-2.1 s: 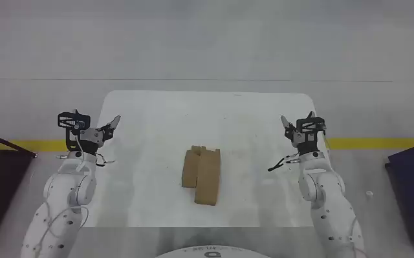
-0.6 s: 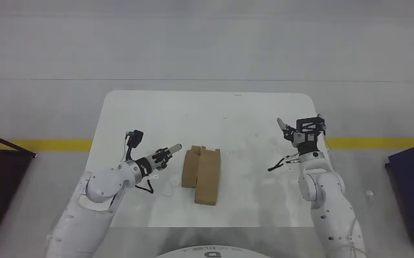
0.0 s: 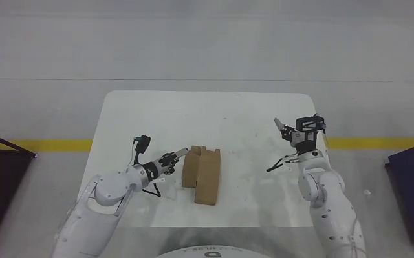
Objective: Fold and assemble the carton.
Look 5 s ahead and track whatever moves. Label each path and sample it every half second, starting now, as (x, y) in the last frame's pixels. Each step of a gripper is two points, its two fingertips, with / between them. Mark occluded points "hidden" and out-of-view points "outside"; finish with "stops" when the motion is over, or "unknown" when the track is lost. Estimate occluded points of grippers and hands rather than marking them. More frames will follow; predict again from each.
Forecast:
brown cardboard carton: (202, 174) (202, 174) (202, 174) (202, 174) (202, 174) (200, 170) (203, 152) (212, 145) (210, 149) (207, 154) (203, 163)
left gripper: (188, 149)/(175, 161) (181, 146)/(168, 158) (177, 144)/(164, 156) (175, 143)/(163, 154) (174, 143)/(162, 155) (172, 143)/(161, 155) (166, 138)/(156, 150) (147, 126)/(139, 139) (142, 123)/(135, 135) (138, 121)/(132, 133) (139, 120)/(132, 133)
right gripper: (275, 119)/(317, 114) (256, 143)/(286, 132) (243, 153)/(258, 157) (223, 179)/(231, 188) (206, 186)/(213, 192) (208, 186)/(210, 189) (214, 176)/(215, 177) (227, 168)/(228, 168) (231, 169)/(232, 167) (234, 170)/(235, 168) (231, 173)/(232, 171)

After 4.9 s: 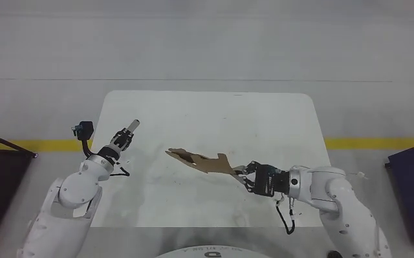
brown cardboard carton: (204, 162) (202, 168) (211, 151) (211, 143) (204, 145) (197, 148) (197, 150) (197, 149) (201, 149) stops
left gripper: (138, 121)/(132, 133) (139, 120)/(133, 132) (158, 127)/(136, 127) (178, 141)/(151, 126) (198, 156)/(172, 129) (206, 159)/(176, 132) (208, 163)/(180, 135) (197, 152)/(174, 130) (187, 138)/(163, 121) (198, 151)/(176, 130) (197, 149)/(173, 139)
right gripper: (231, 173)/(232, 171) (230, 175)/(231, 174) (233, 167)/(234, 165) (231, 163)/(232, 161) (223, 164)/(224, 162) (214, 167)/(216, 165) stops

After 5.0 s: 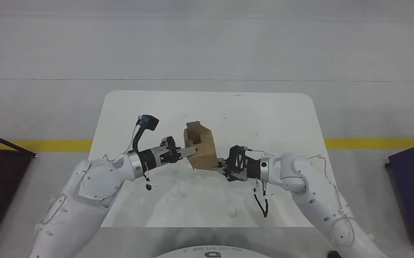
brown cardboard carton: (201, 147) (199, 149) (208, 141) (202, 143) (201, 144) (194, 146) (191, 146) (190, 144) (193, 143) (197, 145) (199, 148)
left gripper: (197, 149)/(173, 139) (198, 153)/(174, 144) (190, 136)/(161, 121) (188, 137)/(156, 104) (195, 151)/(169, 112) (201, 163)/(184, 126) (199, 163)/(194, 142) (197, 160)/(198, 148) (189, 141)/(167, 112) (179, 138)/(147, 109) (184, 142)/(154, 115)
right gripper: (212, 168)/(213, 166) (213, 168)/(214, 166) (215, 164)/(217, 163) (213, 166)/(214, 164) (213, 166)/(214, 164) (207, 168)/(208, 167) (204, 170)/(205, 168) (205, 164)/(206, 162) (205, 165)/(206, 163) (205, 168)/(207, 166) (205, 171)/(206, 169)

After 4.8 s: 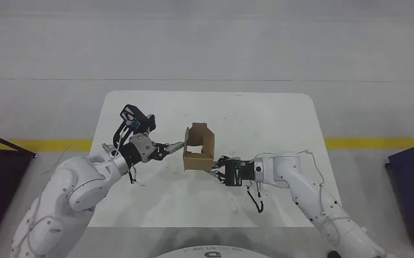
brown cardboard carton: (199, 148) (199, 150) (197, 149) (195, 149) (192, 149) (192, 152) (188, 150) (186, 148) stops
left gripper: (184, 143)/(154, 115) (184, 140)/(154, 114) (186, 139)/(157, 113) (188, 138)/(160, 111) (190, 137)/(162, 110) (186, 157)/(168, 112) (200, 175)/(186, 132) (201, 175)/(191, 141) (197, 161)/(184, 126) (194, 148)/(176, 112) (189, 142)/(166, 107)

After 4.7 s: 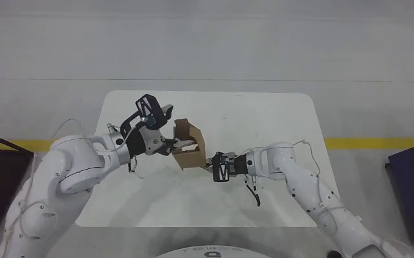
brown cardboard carton: (189, 145) (188, 146) (188, 148) (186, 150) (185, 150) (187, 150) (188, 150) (189, 150) (191, 151) (193, 153) (192, 156)
left gripper: (193, 143)/(173, 106) (187, 141)/(162, 108) (181, 139)/(151, 110) (190, 134)/(160, 102) (192, 140)/(165, 111) (193, 143)/(168, 115) (186, 134)/(168, 112) (180, 125)/(169, 109) (180, 127)/(177, 117) (184, 134)/(186, 126) (187, 136)/(188, 128)

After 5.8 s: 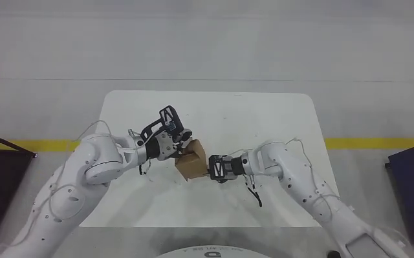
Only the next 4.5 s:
brown cardboard carton: (191, 159) (190, 157) (192, 154) (197, 149) (202, 144) (202, 144) (200, 148) (198, 152) (199, 161) (207, 162)
left gripper: (191, 139)/(191, 132) (195, 146)/(194, 139) (195, 140)/(176, 101) (186, 133)/(166, 98) (178, 127)/(155, 95) (172, 126)/(148, 97) (167, 129)/(143, 102) (162, 133)/(138, 106) stops
right gripper: (203, 175)/(204, 173) (202, 169)/(204, 167) (204, 170)/(205, 168) (205, 167)/(206, 165) (206, 164)/(208, 162) (206, 164)/(207, 163) (204, 165)/(206, 165) (202, 166)/(204, 168) (205, 174)/(206, 175) (213, 167)/(215, 172)

